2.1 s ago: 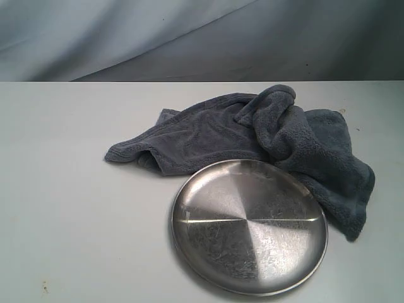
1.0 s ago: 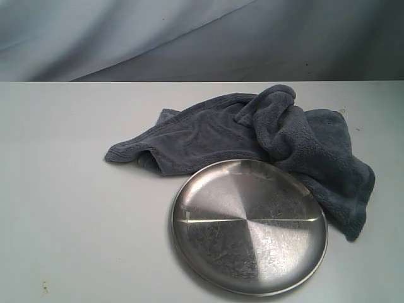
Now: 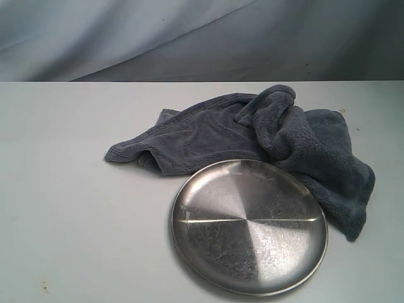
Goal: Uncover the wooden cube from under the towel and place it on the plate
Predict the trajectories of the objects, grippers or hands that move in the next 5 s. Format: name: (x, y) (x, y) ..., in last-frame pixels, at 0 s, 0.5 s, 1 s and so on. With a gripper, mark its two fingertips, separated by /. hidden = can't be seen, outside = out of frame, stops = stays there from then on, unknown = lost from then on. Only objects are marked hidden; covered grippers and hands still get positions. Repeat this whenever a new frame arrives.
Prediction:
robot's right gripper: outside outside outside outside (365, 166)/(365, 166) (364, 137)/(364, 137) (323, 91)/(323, 91) (253, 143)/(253, 143) (366, 140)/(366, 140) (330, 106)/(330, 106) (253, 130)/(253, 130)

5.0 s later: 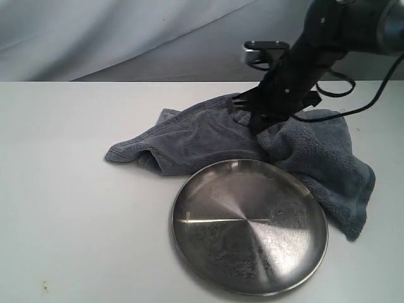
robot's right gripper: (253, 130)/(253, 130) (287, 186)/(287, 186) (382, 128)/(382, 128) (315, 104)/(315, 104) (260, 157)/(260, 157) (335, 167)/(335, 167) (357, 108)/(357, 108) (341, 115)/(341, 115) (330, 120)/(357, 123) (330, 126)/(359, 129) (332, 135)/(356, 138)

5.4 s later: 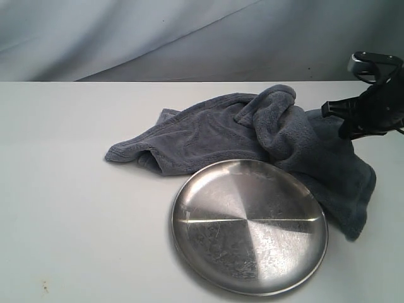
grey towel: (259, 148) (262, 145) (260, 133) (246, 114) (230, 123) (225, 121) (220, 126) stops
robot's right gripper: (342, 136)/(346, 136) (341, 122)/(342, 122) (313, 63)/(313, 64) (303, 23)/(304, 23) (254, 54)/(254, 54) (252, 36)/(252, 36) (244, 49)/(244, 49) (237, 60)/(260, 55) (248, 38)/(264, 31) (305, 92)/(320, 86) (313, 105)/(342, 103)

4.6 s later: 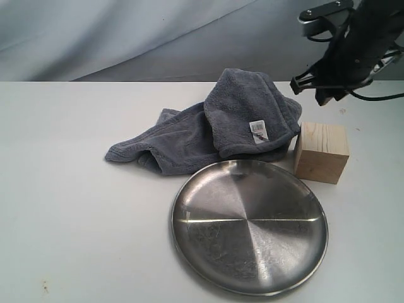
robot's right gripper: (318, 102)/(334, 97) (308, 111)/(347, 107) (296, 121)/(342, 126) (299, 131)/(347, 136) (298, 130)/(344, 134) (302, 130)/(349, 133) (299, 139)/(349, 143) (298, 141)/(344, 145) stops

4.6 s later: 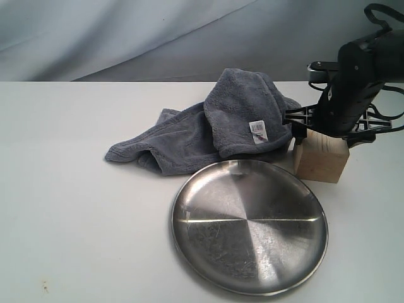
wooden cube: (321, 152) (322, 149) (309, 150) (273, 158) (245, 172) (254, 211) (250, 207) (247, 204) stops
robot's right gripper: (299, 141)/(343, 145) (299, 142)/(344, 145) (304, 131)/(350, 135) (260, 134)/(307, 129) (219, 159)/(264, 146) (229, 202)/(273, 188) (225, 204)/(265, 185) (224, 203)/(265, 184) (220, 202)/(266, 180) (227, 137)/(270, 116) (242, 77)/(244, 76)

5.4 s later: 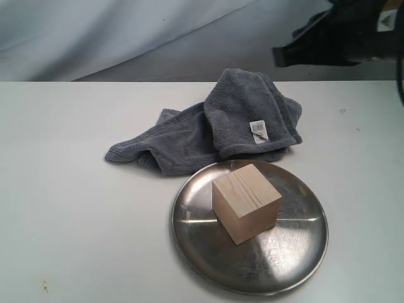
robot's right gripper: (301, 37)/(301, 37) outside outside outside outside outside outside stops

